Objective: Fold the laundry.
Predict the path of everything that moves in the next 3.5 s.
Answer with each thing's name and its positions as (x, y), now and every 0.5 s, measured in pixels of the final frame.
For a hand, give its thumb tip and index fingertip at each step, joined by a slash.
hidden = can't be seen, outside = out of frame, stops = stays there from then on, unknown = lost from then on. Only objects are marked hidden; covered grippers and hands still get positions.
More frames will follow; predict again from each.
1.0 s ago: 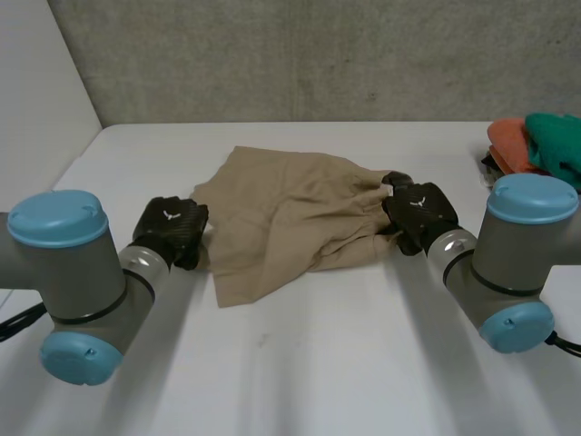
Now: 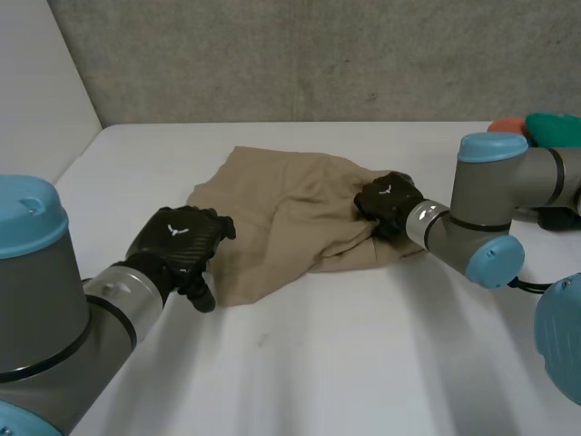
tan shorts: (292, 215) (295, 205) (286, 202) (295, 195) (292, 201) (278, 226) (284, 215) (289, 206)
left black-gloved robot hand: (207, 307)/(231, 235) (217, 316)/(240, 246) (236, 289)/(240, 223) (207, 208)/(203, 176) (142, 141)/(141, 127) (156, 165)/(159, 154) (167, 207)/(171, 195) (175, 241)/(180, 229)
right black-gloved robot hand: (377, 233)/(360, 216) (339, 163)/(333, 151) (291, 166)/(290, 153) (296, 130)/(298, 117) (380, 142)/(377, 127) (384, 184)/(375, 169) (383, 215)/(373, 199) (382, 240)/(371, 223)

